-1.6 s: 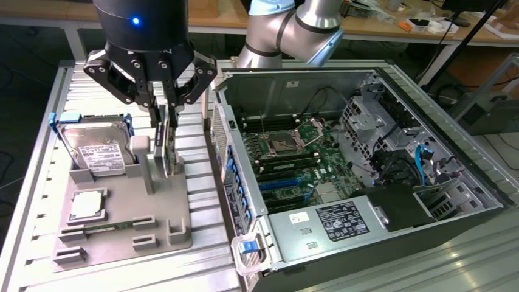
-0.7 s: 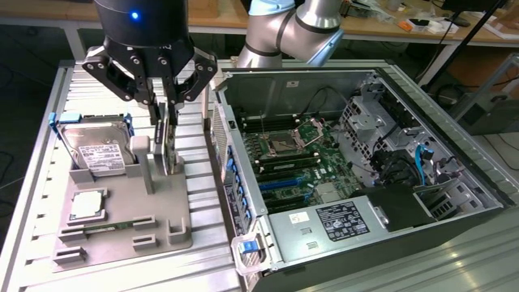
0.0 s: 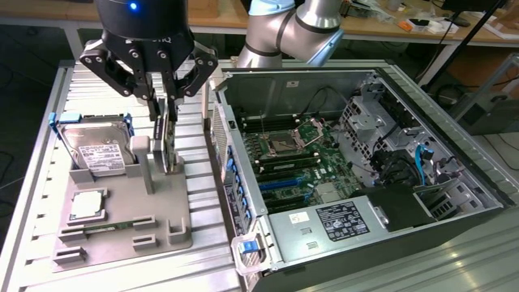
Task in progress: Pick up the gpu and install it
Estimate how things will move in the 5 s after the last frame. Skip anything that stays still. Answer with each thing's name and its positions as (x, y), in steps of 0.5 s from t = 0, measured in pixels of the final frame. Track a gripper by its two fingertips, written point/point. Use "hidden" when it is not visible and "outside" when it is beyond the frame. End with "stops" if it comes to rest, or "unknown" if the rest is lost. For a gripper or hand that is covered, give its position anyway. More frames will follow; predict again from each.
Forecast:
graphics card: (165, 134) (165, 131) (165, 129) (167, 128) (168, 128) (169, 127) (172, 127) (175, 127) (177, 127) stops
gripper: (172, 115)/(158, 115) (172, 112)/(157, 112) (172, 110)/(157, 110) (174, 109)/(160, 109) (176, 109)/(162, 109) (176, 109)/(162, 109) (180, 109)/(166, 109) (183, 109)/(169, 109) (185, 109)/(171, 109) stops

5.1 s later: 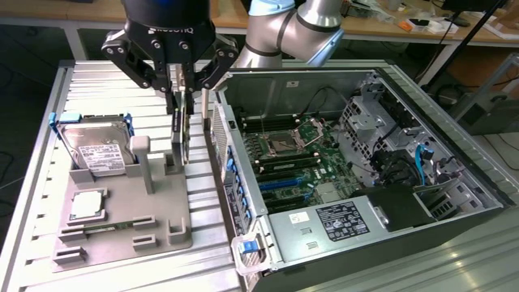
graphics card: (181, 126) (182, 126) (183, 125) (185, 125) (187, 125) (189, 124) (191, 124) (194, 124) (197, 124) (199, 123) (202, 123)
gripper: (188, 108)/(174, 108) (189, 108)/(175, 108) (190, 108)/(176, 108) (191, 108)/(178, 108) (192, 108)/(178, 108) (194, 108)/(181, 108) (198, 108)/(185, 108) (201, 108)/(188, 108) (204, 107)/(191, 107) (206, 107)/(193, 107) (209, 107)/(195, 107)

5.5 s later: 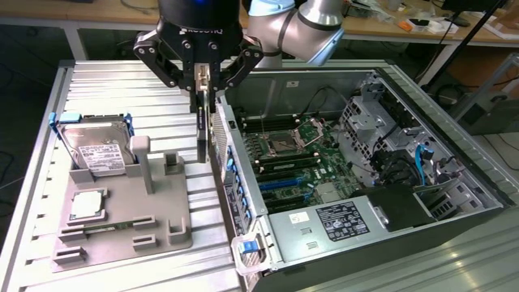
graphics card: (204, 123) (206, 123) (208, 123) (210, 122) (212, 122) (214, 122) (216, 122) (219, 122) (221, 122) (223, 122) (227, 121)
gripper: (210, 107)/(197, 107) (212, 107)/(199, 107) (214, 107)/(201, 107) (216, 107)/(202, 107) (218, 106)/(204, 107) (220, 106)/(207, 106) (222, 106)/(209, 106) (224, 106)/(211, 106) (226, 106)/(214, 106) (228, 106)/(215, 106) (231, 106)/(219, 106)

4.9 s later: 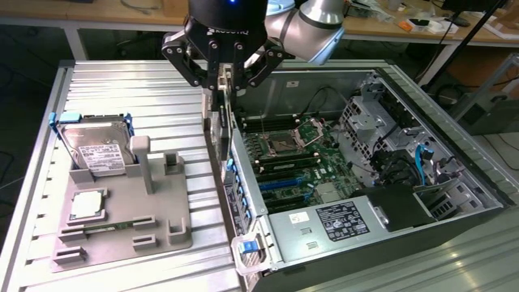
graphics card: (225, 122) (234, 121) (239, 121) (242, 120) (245, 120) (247, 120) (249, 120) (251, 120) (253, 119) stops
gripper: (230, 106)/(217, 106) (238, 105)/(226, 105) (244, 105)/(231, 105) (248, 105)/(235, 105) (250, 104)/(237, 104) (252, 104)/(239, 104) (254, 104)/(242, 104) (255, 104)/(243, 104) (257, 104)/(245, 104) stops

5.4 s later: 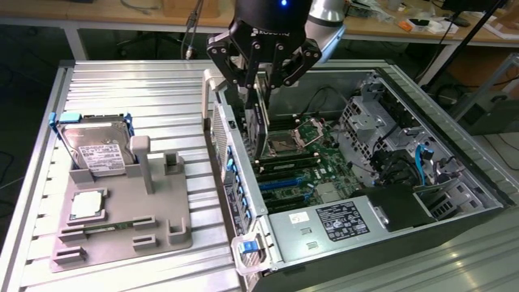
graphics card: (258, 119) (260, 119) (261, 119) (263, 118) (265, 118) (267, 118) (270, 118) (275, 118) (279, 118) (283, 118) (286, 117)
gripper: (261, 104)/(250, 104) (264, 104)/(252, 104) (266, 103)/(254, 103) (267, 103)/(255, 103) (269, 103)/(258, 103) (271, 103)/(260, 103) (274, 103)/(262, 103) (278, 103)/(266, 103) (282, 102)/(271, 102) (286, 102)/(275, 102) (289, 102)/(278, 102)

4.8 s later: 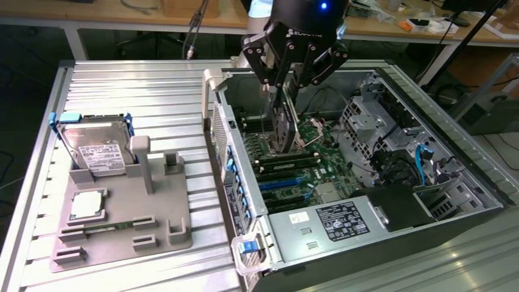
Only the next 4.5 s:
graphics card: (285, 118) (288, 117) (291, 117) (293, 117) (295, 117) (297, 116) (299, 116) (301, 116) (303, 116) (306, 116)
gripper: (288, 102)/(276, 102) (291, 102)/(279, 102) (293, 102)/(282, 102) (296, 101)/(284, 101) (298, 101)/(287, 101) (299, 101)/(288, 101) (301, 101)/(291, 101) (304, 101)/(293, 101) (306, 101)/(295, 101) (308, 101)/(297, 101)

